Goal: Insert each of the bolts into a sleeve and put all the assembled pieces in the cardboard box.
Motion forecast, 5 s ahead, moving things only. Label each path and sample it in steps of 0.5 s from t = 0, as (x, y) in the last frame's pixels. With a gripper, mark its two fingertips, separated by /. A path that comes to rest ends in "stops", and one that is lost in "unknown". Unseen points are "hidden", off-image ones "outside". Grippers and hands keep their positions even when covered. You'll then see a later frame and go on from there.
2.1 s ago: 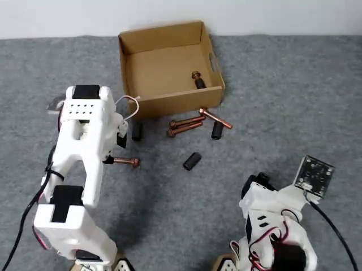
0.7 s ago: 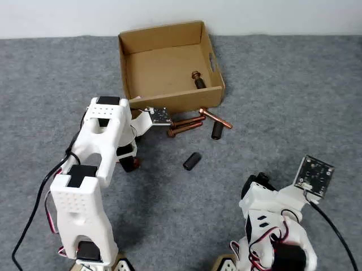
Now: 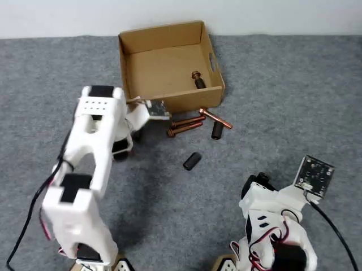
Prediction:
copper bolt: (117, 154) hidden hidden (153, 144) (161, 152) (169, 159) (177, 173) (184, 176) (207, 164) (218, 150) (205, 103)
black sleeve: (261, 181) (238, 182) (210, 185) (188, 186) (186, 184) (185, 182) (183, 182) (184, 181) (207, 169) (218, 154) (205, 106)
left gripper: (119, 150)/(120, 159) (123, 147)/(127, 153) (135, 141)/(143, 143) (145, 137)/(157, 137) (154, 145)/(166, 146) (163, 154)/(175, 155) (168, 167)/(185, 173) (153, 161)/(170, 169) (113, 147)/(118, 148) (110, 165)/(115, 167) (111, 169)/(116, 171)
right gripper: (252, 177)/(266, 181) (229, 180)/(243, 181) (202, 184)/(216, 181) (180, 188)/(194, 180) (178, 186)/(191, 176) (177, 184)/(188, 173) (175, 184)/(187, 172) (178, 182)/(191, 170) (200, 165)/(215, 160) (209, 151)/(225, 149) (195, 104)/(211, 101)

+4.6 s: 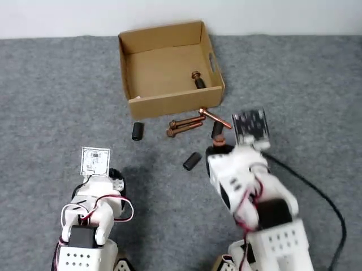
copper bolt: (219, 148) (201, 92) (188, 66) hidden hidden hidden (191, 85) stops
black sleeve: (219, 152) (201, 95) (188, 68) hidden hidden hidden hidden hidden (192, 88) stops
left gripper: (111, 170)/(117, 172) (111, 168)/(116, 170) (105, 168)/(111, 170) (102, 168)/(107, 170) stops
right gripper: (210, 149)/(226, 147) (192, 93)/(207, 90) (179, 65)/(193, 62) (178, 71)/(192, 69) (183, 81)/(196, 78) (188, 86)/(202, 83) (197, 96)/(212, 93) (203, 111)/(219, 111) (208, 124)/(225, 125) stops

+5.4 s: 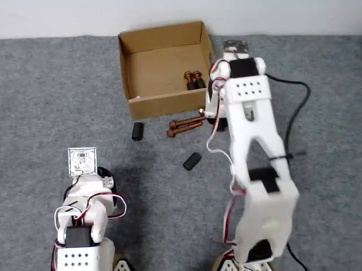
copper bolt: (184, 129) (184, 129) (184, 129) (184, 129) (184, 129) (184, 129) (184, 129) (184, 129) (167, 141) (147, 156) (134, 173)
black sleeve: (221, 123) (234, 168) hidden hidden (261, 189) stops
left gripper: (100, 168)/(105, 170) (101, 168)/(106, 170) (108, 150)/(114, 152) (127, 135)/(135, 136) (164, 124)/(174, 128) (178, 121)/(188, 133) (181, 123)/(186, 133) (179, 124)/(182, 134) (160, 139)/(163, 149) (137, 157)/(140, 167) (122, 173)/(129, 183)
right gripper: (213, 121)/(227, 122) (228, 165)/(241, 167) (246, 182)/(257, 188) (251, 183)/(264, 189) stops

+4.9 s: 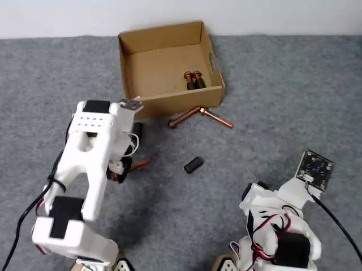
copper bolt: (130, 169) (150, 191) (152, 207) (152, 208) (153, 208) (150, 195) (138, 171) (120, 165) (114, 168) stops
left gripper: (118, 171)/(122, 181) (138, 182)/(159, 188) (141, 194)/(169, 204) (142, 202)/(167, 215) (148, 204)/(164, 216) (144, 192)/(152, 195) (129, 170)/(137, 166) (112, 166)/(121, 158) (110, 162)/(128, 152) (104, 154)/(120, 168) (108, 159)/(116, 172)

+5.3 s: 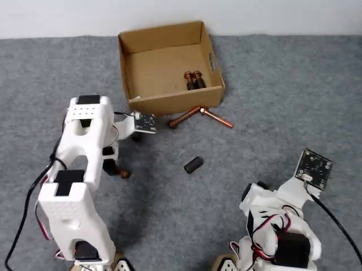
copper bolt: (114, 170) (118, 163) hidden hidden (129, 138) (140, 147) (151, 158) (159, 170) (168, 179) (179, 165) (185, 125)
black sleeve: (261, 189) (261, 189) (259, 189) (243, 180) (212, 176) (175, 179) (169, 183) (169, 183) (171, 184) (180, 168) (186, 128)
left gripper: (110, 163)/(113, 174) (118, 159)/(119, 168) (126, 150)/(128, 158) (121, 137)/(130, 141) (121, 133)/(134, 133) (131, 142)/(144, 140) (142, 153)/(157, 152) (151, 166)/(171, 170) (150, 169)/(177, 179) (134, 161)/(158, 170) (120, 156)/(133, 162)
right gripper: (251, 185)/(266, 189) (251, 185)/(266, 189) (249, 185)/(264, 189) (234, 178)/(249, 180) (202, 176)/(218, 173) (166, 181)/(180, 172) (161, 186)/(173, 174) (161, 187)/(173, 174) (164, 186)/(176, 173) (171, 168)/(183, 156) (177, 127)/(191, 120)

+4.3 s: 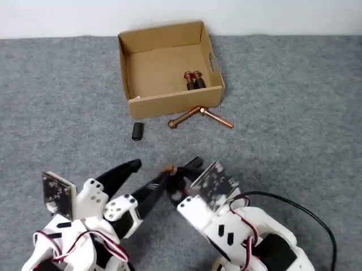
copper bolt: (176, 181) (183, 141) (189, 102) (185, 61) (178, 67) hidden hidden (180, 85) stops
black sleeve: (178, 184) (184, 144) (190, 105) (185, 63) (178, 69) hidden hidden (181, 88) (181, 88) (181, 88) hidden
shiny copper bolt: (217, 118) hidden hidden (217, 118) (217, 118) (217, 118) (217, 118) (217, 118) hidden hidden (203, 138)
left gripper: (140, 163)/(169, 173) (126, 158)/(143, 165) (111, 153)/(118, 157) (111, 161)/(115, 164) (111, 165)/(116, 168) stops
right gripper: (169, 185)/(180, 171) (175, 144)/(188, 134) (180, 103)/(195, 98) (176, 62)/(191, 59) (171, 69)/(184, 65) (172, 79)/(186, 75) (174, 86)/(189, 83) (182, 95)/(196, 92) (203, 114)/(218, 113) (204, 122)/(218, 120) (193, 132)/(206, 129)

